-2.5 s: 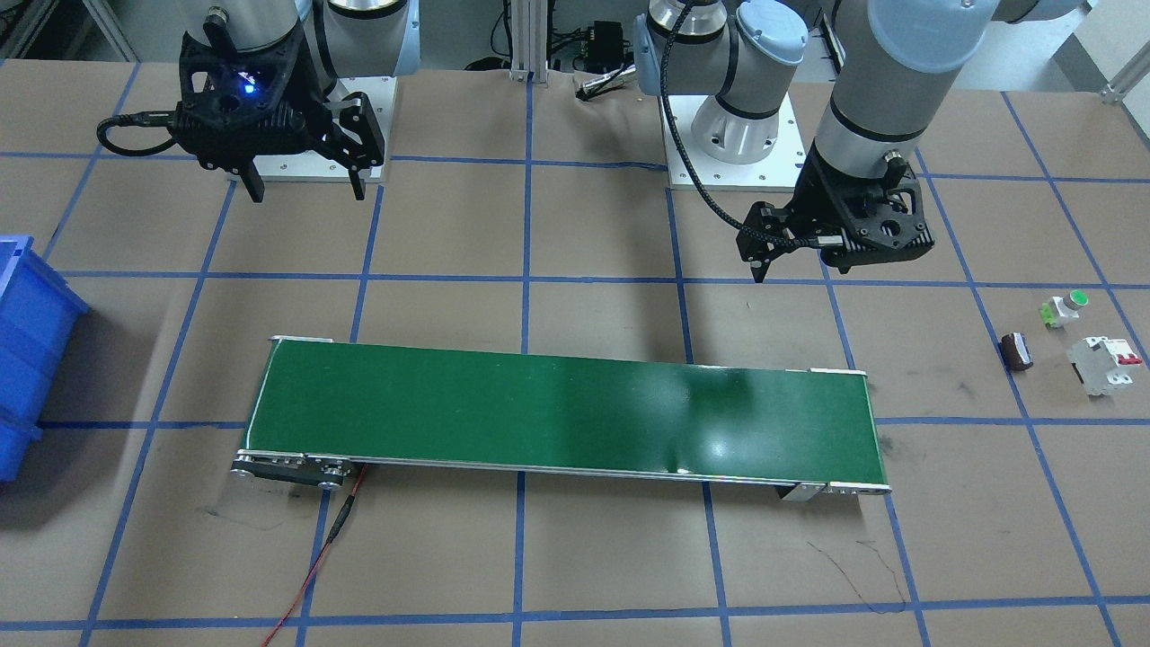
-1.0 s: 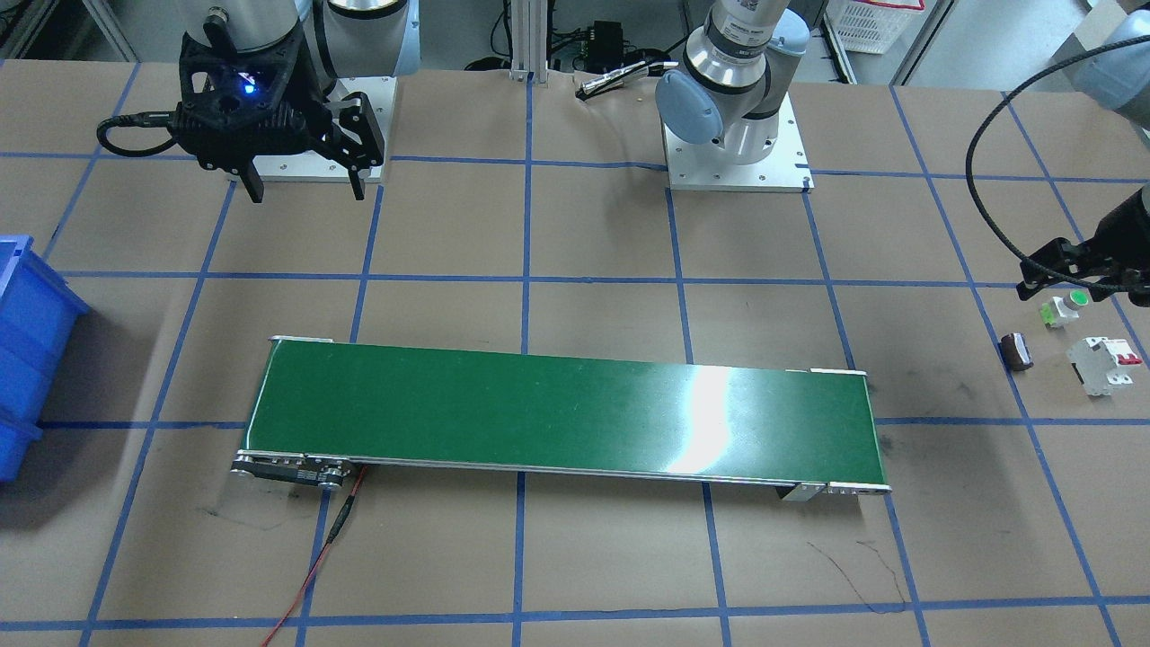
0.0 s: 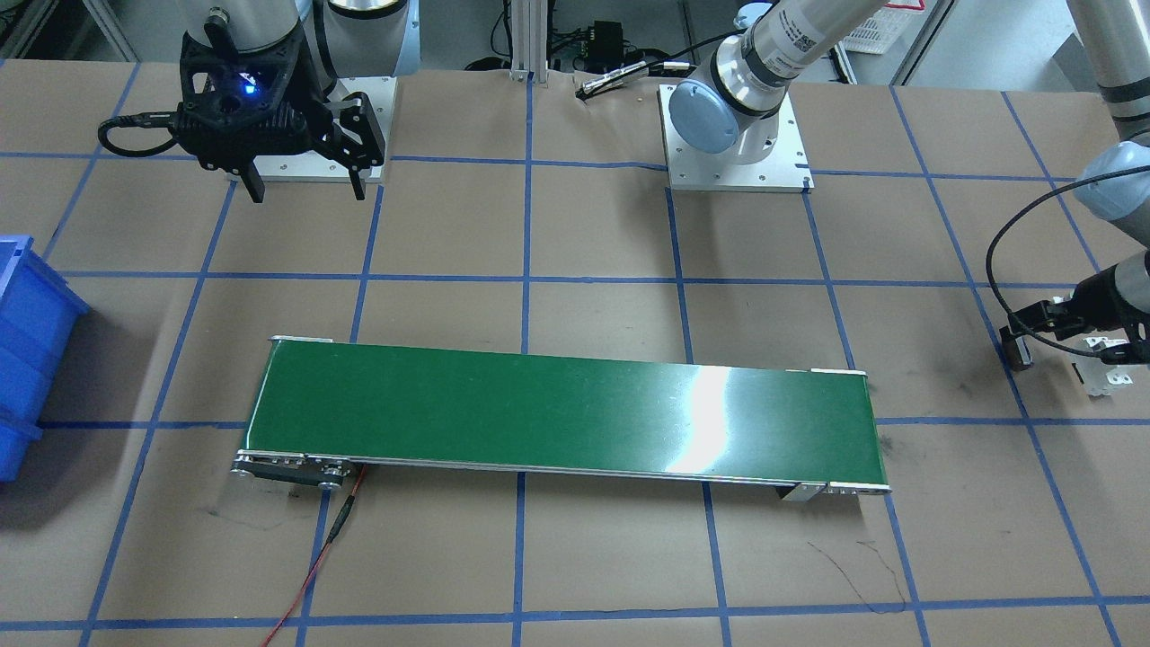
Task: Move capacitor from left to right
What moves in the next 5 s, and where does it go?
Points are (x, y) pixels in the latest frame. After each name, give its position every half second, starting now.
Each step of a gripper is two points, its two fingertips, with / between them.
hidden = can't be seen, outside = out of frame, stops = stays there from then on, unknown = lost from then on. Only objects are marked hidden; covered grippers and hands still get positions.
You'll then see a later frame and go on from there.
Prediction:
dark cylindrical capacitor: (1015, 350) (1024, 351) (1032, 352) (1018, 362) (942, 396) (877, 418) (842, 423) (814, 423) (782, 420) (750, 417) (712, 415)
robot's left gripper: (1053, 335)/(1003, 336) (1033, 341)/(989, 346) (1016, 344)/(999, 347) (1041, 344)/(1019, 344) (943, 385)/(917, 382) (871, 410)/(848, 406) (854, 416)/(831, 414) (883, 391)/(821, 390) (902, 321)/(831, 323) (917, 273)/(842, 280) (926, 266)/(851, 275)

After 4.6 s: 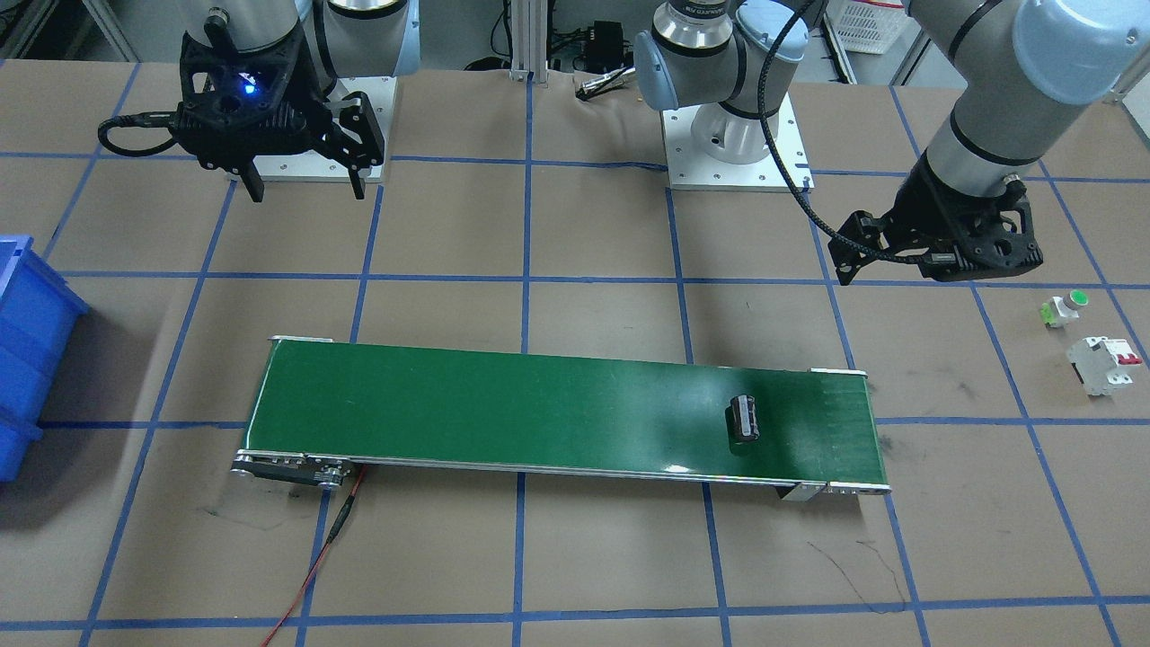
dark cylindrical capacitor: (744, 417) (704, 415) (669, 413) (635, 411) (603, 409) (570, 407) (539, 405) (509, 403) (478, 401) (446, 399) (418, 398)
robot's left gripper: (918, 272)/(843, 279) (929, 266)/(853, 275) (933, 265)/(857, 275) (936, 257)/(859, 267) (937, 246)/(858, 256) (926, 248)/(847, 256) (922, 249)/(843, 257) stops
robot's right gripper: (358, 195)/(266, 197) (360, 200)/(268, 202) (374, 251)/(286, 255) (397, 338)/(317, 344) (396, 381)/(321, 385) (392, 383)/(321, 386) (392, 383)/(321, 386) (392, 385)/(321, 388) (392, 385)/(321, 388) (394, 389)/(324, 389) (400, 389)/(331, 389)

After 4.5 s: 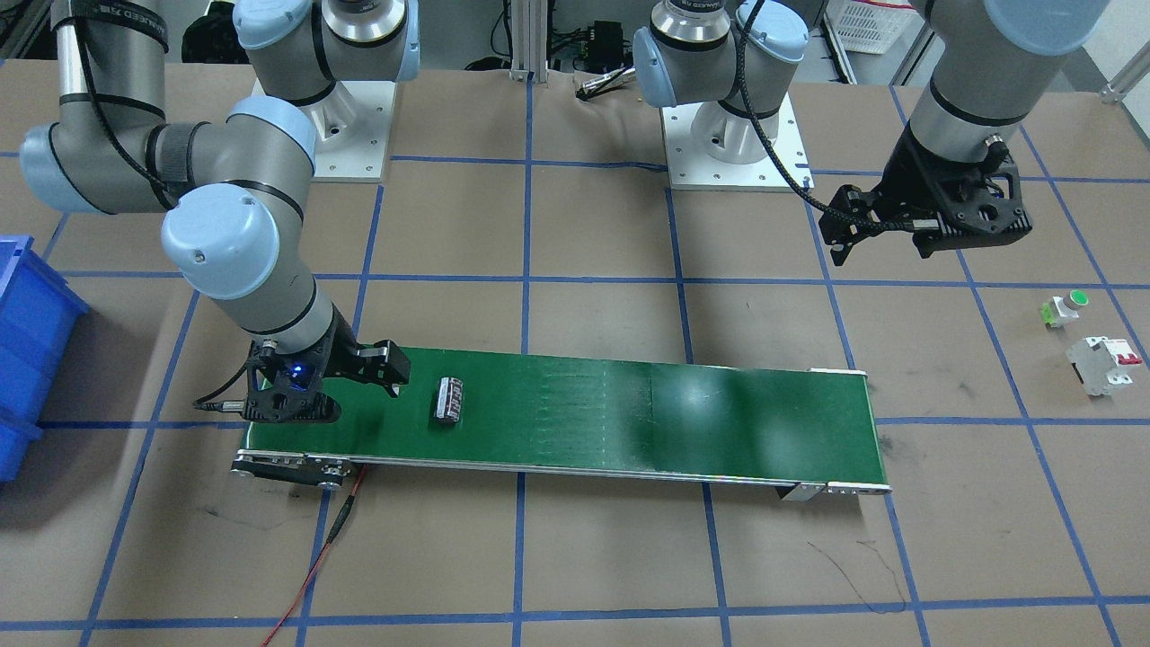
dark cylindrical capacitor: (447, 399) (420, 398) (392, 397) (364, 395) (348, 397) (236, 386) (97, 372) hidden hidden hidden hidden
robot's right gripper: (394, 389)/(324, 389) (400, 389)/(330, 389) (401, 393)/(334, 392) (387, 396)/(336, 396) (368, 393)/(342, 393) (281, 401)/(252, 401) (61, 353)/(25, 356) outside outside outside outside

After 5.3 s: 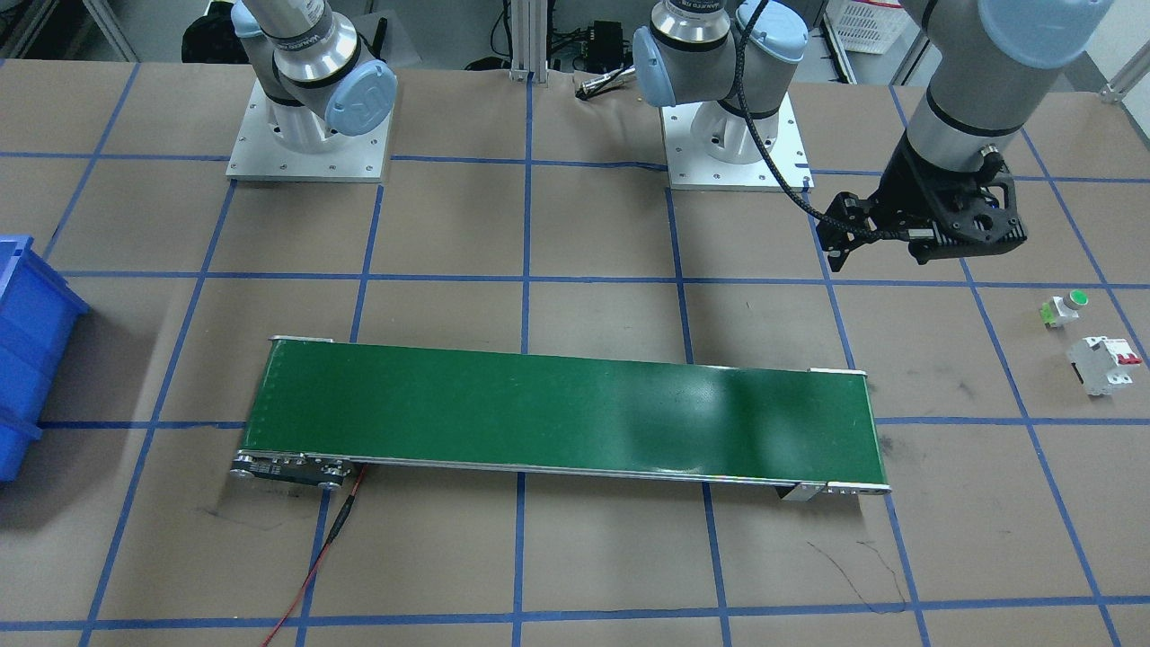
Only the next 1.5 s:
robot's left gripper: (913, 259)/(835, 266) (910, 261)/(832, 267) (859, 268)/(781, 266) (837, 269)/(759, 264)
robot's right gripper: outside outside (147, 242)/(42, 254) (296, 218)/(197, 228)

